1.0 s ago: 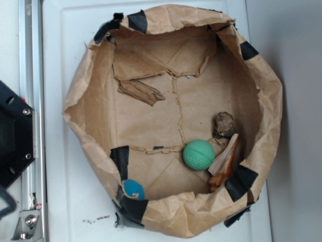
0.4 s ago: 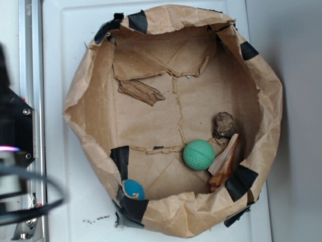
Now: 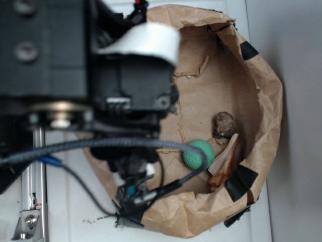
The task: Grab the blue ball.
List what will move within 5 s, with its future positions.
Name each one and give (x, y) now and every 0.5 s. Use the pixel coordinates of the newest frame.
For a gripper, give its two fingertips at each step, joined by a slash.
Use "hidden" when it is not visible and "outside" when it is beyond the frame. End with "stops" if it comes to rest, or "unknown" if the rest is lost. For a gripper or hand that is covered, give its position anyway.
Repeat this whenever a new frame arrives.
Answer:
blue ball: (133, 191) (133, 191) (133, 191) (133, 191) (133, 191) (133, 190) (132, 189) hidden hidden hidden (126, 191)
black robot gripper: (120, 144)/(139, 177) (125, 139)/(157, 171) (123, 131)/(163, 159) (131, 145)/(166, 170) (132, 167)/(161, 192) (123, 172)/(149, 196) (120, 170)/(145, 193) (123, 171)/(144, 191) (127, 174)/(142, 190) (124, 178)/(139, 194) (121, 182)/(136, 198)

